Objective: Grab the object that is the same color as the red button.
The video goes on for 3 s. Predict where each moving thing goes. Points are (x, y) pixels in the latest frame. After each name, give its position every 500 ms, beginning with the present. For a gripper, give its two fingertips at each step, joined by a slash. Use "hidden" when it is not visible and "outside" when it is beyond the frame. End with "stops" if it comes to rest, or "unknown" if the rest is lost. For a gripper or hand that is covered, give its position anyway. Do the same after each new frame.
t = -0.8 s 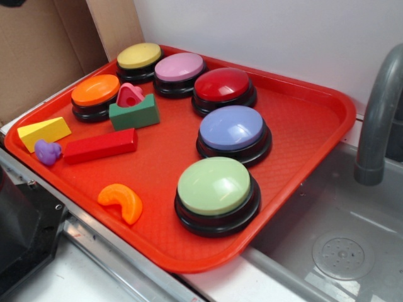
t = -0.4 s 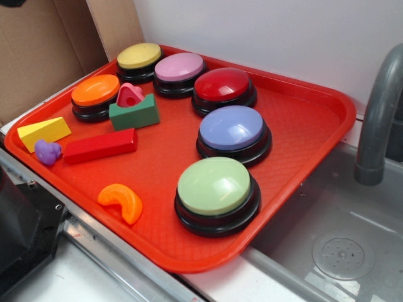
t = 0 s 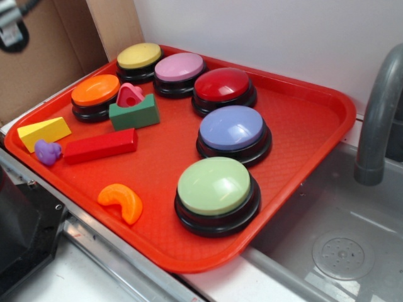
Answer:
red rectangular block: (101, 146) (101, 146) (101, 146) (101, 146) (97, 142) (93, 137) (91, 134)
robot's right gripper: outside/(25, 44) (38, 76)/(60, 101) (68, 110)/(91, 136) (90, 132)/(111, 159) (101, 139)/(116, 159) (101, 144)/(116, 163) (81, 107)/(102, 118)

